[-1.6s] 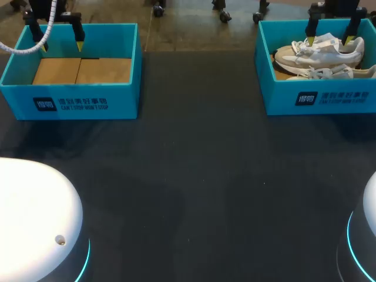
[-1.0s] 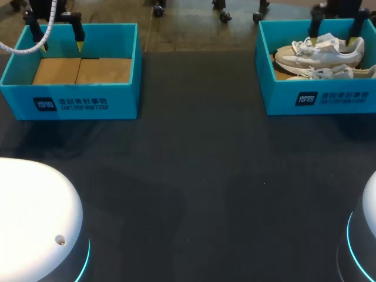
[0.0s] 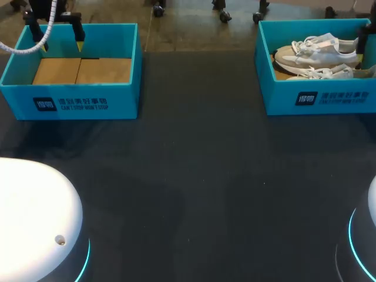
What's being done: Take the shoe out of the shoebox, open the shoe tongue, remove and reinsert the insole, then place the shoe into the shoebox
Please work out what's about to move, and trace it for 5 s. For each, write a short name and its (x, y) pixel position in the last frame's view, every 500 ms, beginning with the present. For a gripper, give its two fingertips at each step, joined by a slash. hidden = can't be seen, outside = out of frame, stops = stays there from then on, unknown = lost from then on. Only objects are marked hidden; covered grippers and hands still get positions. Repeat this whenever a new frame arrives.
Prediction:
white sneaker: (332, 79) (332, 79) (332, 79) (332, 79) (330, 74) (328, 61) (327, 48) (329, 30) (330, 19) (324, 28) (299, 48)
robot's right gripper: (361, 60)/outside (371, 70)/outside (370, 75)/outside (366, 79)/outside (369, 81)/outside (375, 72)/outside outside outside outside outside (359, 39)/(363, 38)

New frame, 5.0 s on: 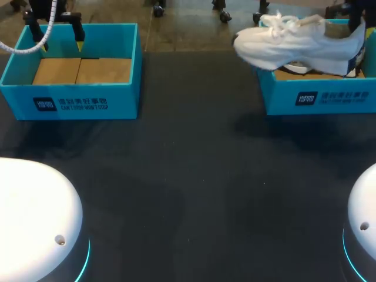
white sneaker: (299, 48) (273, 75) (247, 102) (222, 127) (203, 139) (194, 149) (190, 161) (193, 168) (202, 171) (209, 173) (211, 173)
robot's right gripper: (359, 39)/(363, 38) (327, 70)/(331, 69) (303, 96)/(307, 95) (286, 117)/(289, 116) (259, 137)/(262, 136) (258, 138)/(261, 137) (244, 156)/(247, 156) (251, 169)/(253, 169) (258, 169)/(260, 169) (262, 177)/(265, 177) (251, 175)/(275, 170)

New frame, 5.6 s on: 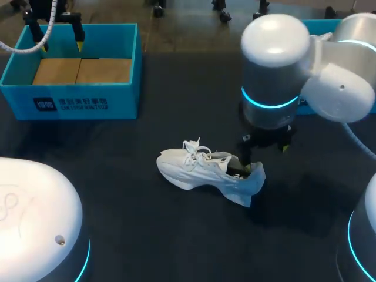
robot's right gripper: (250, 165)/(279, 150) (251, 160)/(270, 139) (257, 161)/(269, 139) (264, 160)/(270, 135) (303, 171)/(299, 144) (314, 176)/(302, 148) (318, 178)/(302, 151) (317, 178)/(301, 150) (315, 173)/(301, 145) (316, 183)/(307, 153) (317, 193)/(310, 164)

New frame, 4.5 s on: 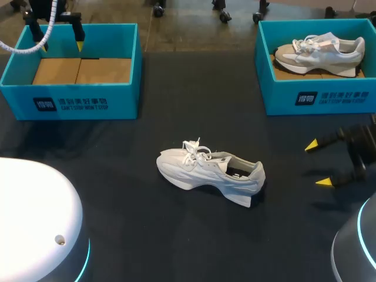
robot's right gripper: (316, 183)/(307, 153) (317, 193)/(310, 164) (318, 193)/(310, 164) (301, 193)/(299, 165) (284, 194)/(287, 167) (271, 193)/(280, 168) (259, 197)/(272, 173) (251, 198)/(264, 174) (247, 196)/(258, 172) (241, 193)/(250, 169) (234, 194)/(243, 172)

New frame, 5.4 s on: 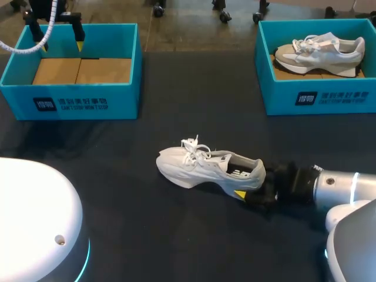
white sneaker: (210, 169) (221, 166) (221, 168) (215, 170) stops
robot's left gripper: (49, 49)/(79, 49) (49, 49)/(79, 49) (49, 49)/(79, 49) (49, 49)/(79, 49) (49, 49)/(79, 49) (49, 49)/(79, 49) (50, 51)/(80, 50) (78, 69)/(110, 66) (105, 85)/(137, 81) (132, 95)/(164, 88) (156, 116)/(189, 110)
robot's right gripper: (236, 192)/(244, 169) (254, 179)/(256, 156) (253, 179)/(249, 157) (247, 182)/(245, 160) (244, 187)/(244, 164) stops

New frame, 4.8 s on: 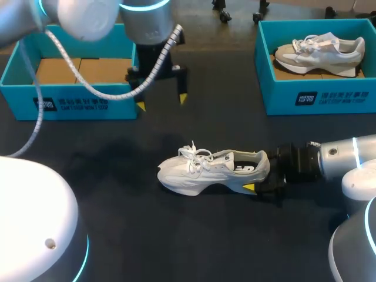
robot's left gripper: (146, 107)/(179, 101) (171, 126)/(204, 121) (192, 138)/(226, 135) (198, 143)/(232, 142) (198, 143)/(231, 142) (202, 147)/(236, 146) (212, 156)/(244, 156) (213, 163)/(244, 165) (203, 162)/(233, 165) (196, 160)/(225, 166) (197, 154)/(219, 158)

